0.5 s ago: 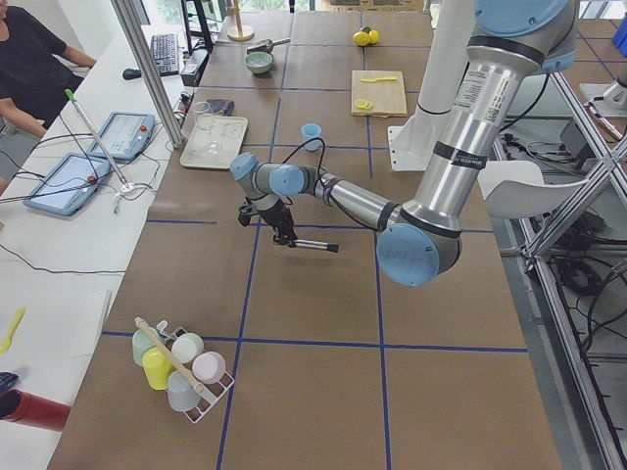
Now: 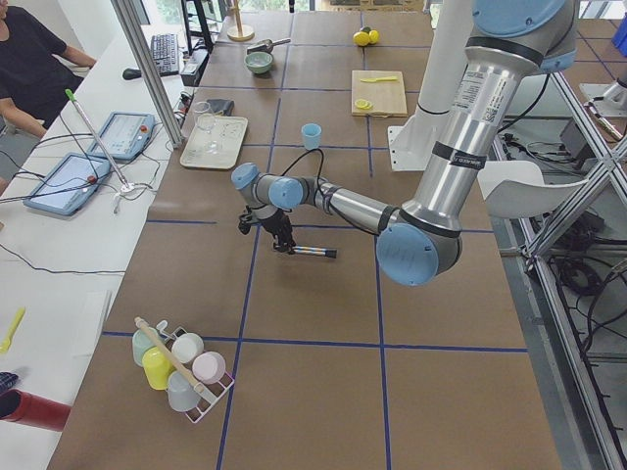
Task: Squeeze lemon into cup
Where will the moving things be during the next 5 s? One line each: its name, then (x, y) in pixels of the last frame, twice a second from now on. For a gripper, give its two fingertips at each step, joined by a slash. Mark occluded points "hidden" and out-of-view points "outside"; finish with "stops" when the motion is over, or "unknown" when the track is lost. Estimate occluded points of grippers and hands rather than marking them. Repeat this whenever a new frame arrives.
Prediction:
robot's left gripper: (292, 254)/(294, 248) (291, 257)/(294, 242) (276, 243)/(281, 222) (243, 229)/(253, 206) (228, 276)/(244, 248) (250, 318)/(263, 287) (255, 324)/(267, 292) (264, 333)/(277, 301) (267, 343)/(277, 308) stops
robot's right gripper: (291, 13)/(290, 4) (291, 13)/(290, 5) (291, 13)/(290, 5) (293, 15)/(292, 6) (297, 10)/(298, 1) (301, 4)/outside stops

